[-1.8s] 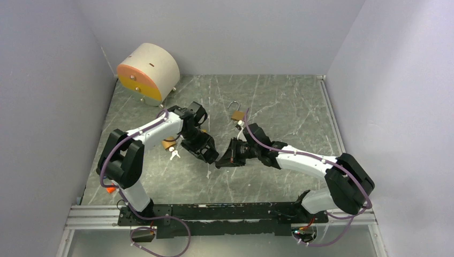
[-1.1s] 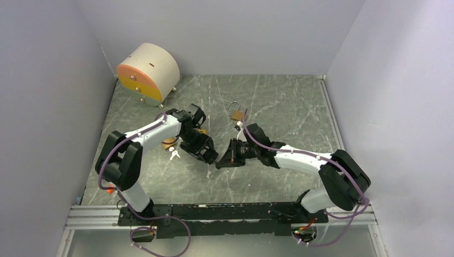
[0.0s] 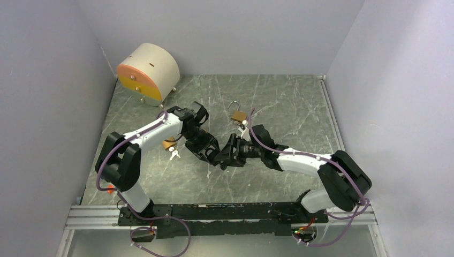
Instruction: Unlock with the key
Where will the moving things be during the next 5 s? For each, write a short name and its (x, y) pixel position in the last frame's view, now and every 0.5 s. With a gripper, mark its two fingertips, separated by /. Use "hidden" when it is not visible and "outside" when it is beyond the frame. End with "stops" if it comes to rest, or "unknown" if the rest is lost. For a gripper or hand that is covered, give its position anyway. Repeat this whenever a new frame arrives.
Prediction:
black padlock: (213, 155) (213, 154) (214, 153) (219, 147) hidden hidden hidden hidden hidden hidden hidden
black-headed key: (223, 165) (222, 164) (221, 164) (229, 155) hidden hidden hidden hidden (233, 141) stops
robot's left gripper: (212, 162)/(220, 153) (211, 160)/(219, 151) (211, 159)/(224, 142) (202, 139)/(216, 132) (219, 131)/(227, 151) (229, 136)/(229, 149) (230, 137)/(231, 150) (227, 146)/(227, 149) (213, 148)/(214, 151) (209, 151)/(210, 154) (209, 146)/(214, 161)
robot's right gripper: (215, 159)/(222, 163) (213, 153)/(215, 156) (214, 153)/(216, 157) (222, 144)/(223, 149) (230, 138)/(230, 144) (233, 139)/(233, 145) (233, 141)/(233, 148) (232, 145)/(233, 151) (238, 147)/(242, 157) (245, 139)/(253, 144) (232, 140)/(242, 143)

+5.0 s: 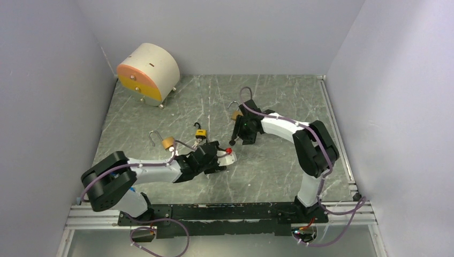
black-headed key: (233, 141) (234, 145) (238, 152) (239, 155) (239, 154) (238, 153) (238, 153) (238, 153) (237, 153) (236, 153) (233, 154)
robot's left gripper: (209, 146)/(214, 161) (194, 141)/(210, 154) (185, 151)/(205, 151) (196, 158)/(214, 155) (198, 157)/(214, 152) (209, 157)/(222, 149) (211, 152)/(224, 143) (209, 154)/(222, 144) (210, 155)/(222, 145) (212, 155)/(224, 144) (219, 151)/(228, 142)
robot's right gripper: (232, 140)/(242, 143) (229, 140)/(238, 142) (239, 149)/(240, 149) (238, 157)/(246, 157) (238, 157)/(243, 157) (242, 157)/(244, 157) (234, 154)/(243, 152) (236, 156)/(242, 154) (234, 155)/(240, 153) (237, 156)/(241, 155) (232, 155)/(236, 154)

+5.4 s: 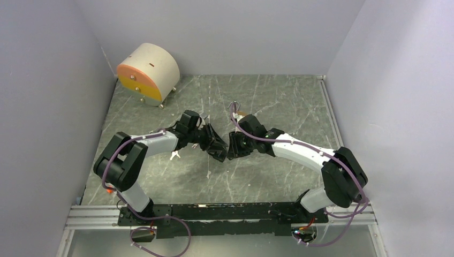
black-headed key: (230, 155) (229, 153) (234, 142) (236, 137) (237, 148) (238, 161) (242, 165) (243, 166) (236, 170) (230, 173) (227, 170)
robot's left gripper: (224, 149)/(227, 146) (228, 147)/(228, 147) (234, 131)/(234, 131) (235, 126)/(235, 126) (206, 136)/(220, 124) (206, 156)/(222, 145) (212, 158)/(226, 149) (206, 160)/(215, 157) (197, 163)/(208, 162) (209, 160)/(220, 156) (211, 160)/(222, 156)
robot's right gripper: (229, 156)/(232, 155) (227, 149)/(237, 149) (231, 140)/(234, 140) (234, 137)/(234, 137) (235, 147)/(235, 147) (237, 161)/(237, 161) (241, 165)/(241, 165) (242, 166)/(242, 166) (239, 171)/(239, 171) (231, 175)/(231, 175) (227, 172)/(227, 172)

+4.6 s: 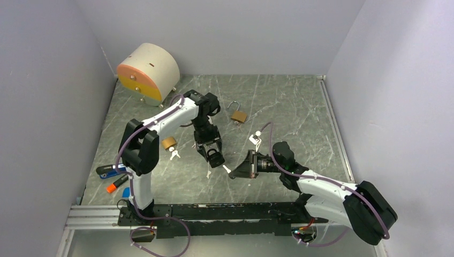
black padlock: (215, 158) (216, 158) (216, 157) (213, 157) (211, 154) (212, 151) (215, 148) (216, 149) (216, 152) (214, 157) (212, 162)
black-headed key: (229, 173) (226, 170) (225, 170) (223, 169) (221, 166) (222, 163) (226, 160) (228, 160) (228, 163) (227, 168) (225, 172)
robot's left gripper: (210, 160)/(221, 156) (211, 161)/(222, 156) (210, 160)/(221, 154) (208, 159)/(219, 154) (207, 158)/(217, 151) (208, 155)/(217, 148) (210, 152)/(219, 145) (214, 153)/(222, 145) (215, 154)/(223, 146) (210, 164)/(218, 157) (208, 169)/(218, 159)
robot's right gripper: (230, 174)/(230, 174) (226, 171)/(226, 171) (225, 171)/(225, 171) (222, 171)/(222, 171) (220, 167)/(220, 167) (221, 164)/(221, 164) (225, 160)/(225, 160) (229, 161)/(229, 161) (230, 161)/(230, 161) (225, 171)/(225, 171) (223, 173)/(223, 173)

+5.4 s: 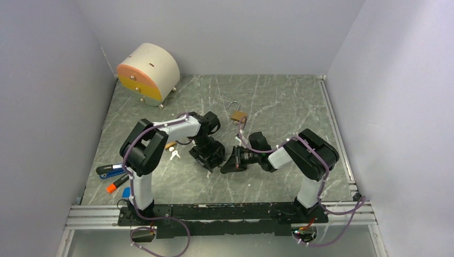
black padlock: (211, 160) (212, 158) (212, 158) (212, 157) (212, 156) (214, 156) (214, 155) (213, 154) (212, 154) stops
robot's left gripper: (211, 171)/(223, 161) (205, 166)/(219, 156) (210, 163)/(217, 158) (209, 166)/(217, 159) (212, 162)/(219, 154) (212, 162)/(220, 154) (213, 161)/(220, 153) stops
robot's right gripper: (221, 170)/(221, 170) (221, 170)/(221, 170) (221, 170)/(221, 170) (226, 168)/(226, 168) (227, 162)/(227, 162) (225, 168)/(225, 168) (224, 168)/(224, 168) (223, 167)/(223, 167) (222, 166)/(222, 166) (222, 163)/(222, 163) (224, 162)/(224, 162)

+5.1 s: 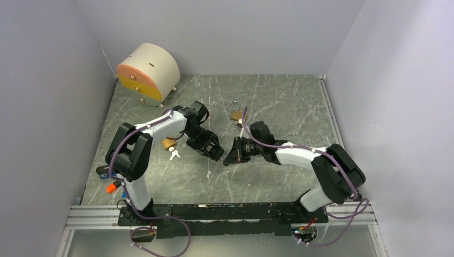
black padlock: (214, 150) (214, 149) (215, 148) (215, 147) (213, 146) (212, 149) (215, 153) (211, 153) (205, 154) (206, 154) (224, 158)
black-headed key: (225, 162) (226, 160) (227, 159) (227, 158) (224, 155) (223, 157) (225, 164) (223, 163) (225, 166) (236, 155) (243, 149)
robot's left gripper: (214, 158)/(220, 149) (214, 157)/(221, 148) (214, 156)/(220, 147) (215, 154)/(221, 145) (214, 153)/(220, 144) (211, 156)/(217, 147) (213, 159)/(220, 151) (210, 156)/(219, 149) (200, 158)/(209, 152) (201, 158)/(211, 153) (222, 158)/(231, 162)
robot's right gripper: (224, 162)/(224, 162) (224, 160)/(224, 160) (224, 159)/(224, 159) (225, 158)/(225, 158) (223, 156)/(223, 156) (220, 160)/(220, 160) (225, 165)/(225, 165) (225, 160)/(225, 160) (224, 166)/(224, 166) (237, 153)/(237, 153) (243, 149)/(243, 149)

